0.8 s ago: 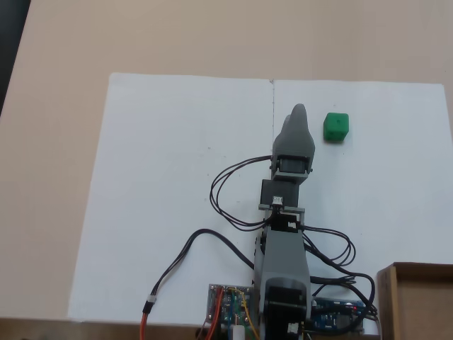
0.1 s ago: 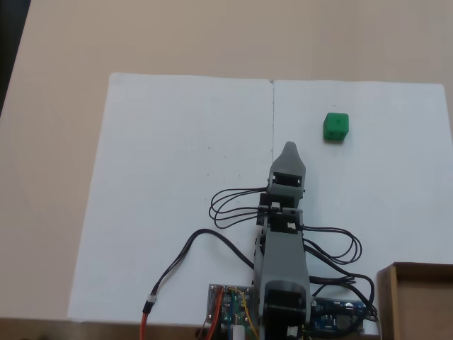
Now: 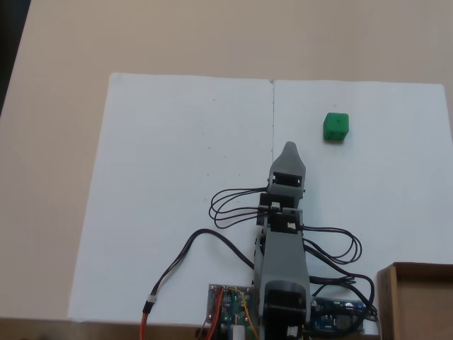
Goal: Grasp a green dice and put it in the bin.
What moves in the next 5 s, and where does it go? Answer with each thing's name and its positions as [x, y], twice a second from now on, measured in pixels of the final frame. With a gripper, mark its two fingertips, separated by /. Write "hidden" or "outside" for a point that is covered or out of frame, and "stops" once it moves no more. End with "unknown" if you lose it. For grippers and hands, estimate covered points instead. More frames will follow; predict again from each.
grey robot gripper: [291, 142]/[290, 147] [305, 125]/[301, 136] [318, 119]/[311, 132] [330, 143]/[315, 145] [347, 146]/[325, 139] [355, 141]/[330, 130] [355, 135]/[331, 125] [352, 135]/[330, 125] [349, 134]/[329, 125] [346, 132]/[328, 124] [344, 131]/[327, 124]

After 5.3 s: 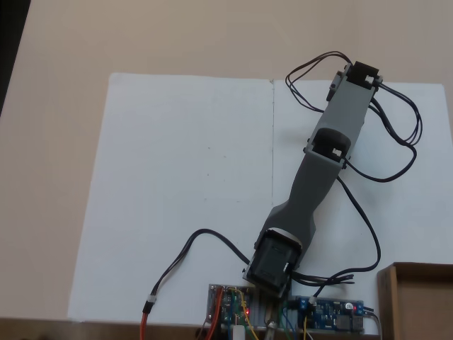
grey robot gripper: [344, 130]/[327, 123] [365, 100]/[348, 92] [433, 137]/[422, 124] outside outside outside outside [363, 70]/[353, 83] [302, 97]/[298, 110] [294, 108]/[292, 118] [287, 120]/[286, 127]

